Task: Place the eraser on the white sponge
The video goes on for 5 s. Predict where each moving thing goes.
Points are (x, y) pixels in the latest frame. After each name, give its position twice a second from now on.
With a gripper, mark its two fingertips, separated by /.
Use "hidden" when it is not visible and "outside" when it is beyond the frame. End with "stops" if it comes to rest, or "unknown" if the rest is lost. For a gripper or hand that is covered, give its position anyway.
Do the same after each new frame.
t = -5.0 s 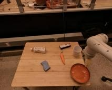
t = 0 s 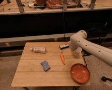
robot's right gripper: (72, 54)/(67, 43) (71, 54)/(66, 43) (71, 53)/(66, 43) (71, 53)/(65, 43) (71, 53)/(65, 44) (70, 54)/(65, 44) (70, 54)/(65, 45) (71, 54)/(64, 45) (70, 54)/(64, 46) (69, 54)/(63, 46) (69, 54)/(62, 46)

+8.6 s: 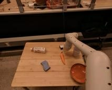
robot's right gripper: (65, 52)/(64, 51) (64, 52)/(63, 51) (66, 53)/(63, 50) (70, 49)/(63, 43) (69, 46)/(63, 39) (67, 47)/(61, 40) (66, 47)/(60, 40) (65, 49)/(59, 43) (63, 48)/(60, 45) (62, 46)/(61, 46) (61, 47)/(61, 46)

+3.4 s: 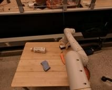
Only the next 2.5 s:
black and white eraser: (65, 46) (65, 46) (64, 46) (64, 46) stops
robot's right gripper: (65, 48)/(59, 42) (63, 48)/(60, 45) (62, 46)/(61, 46) (61, 47)/(60, 46) stops

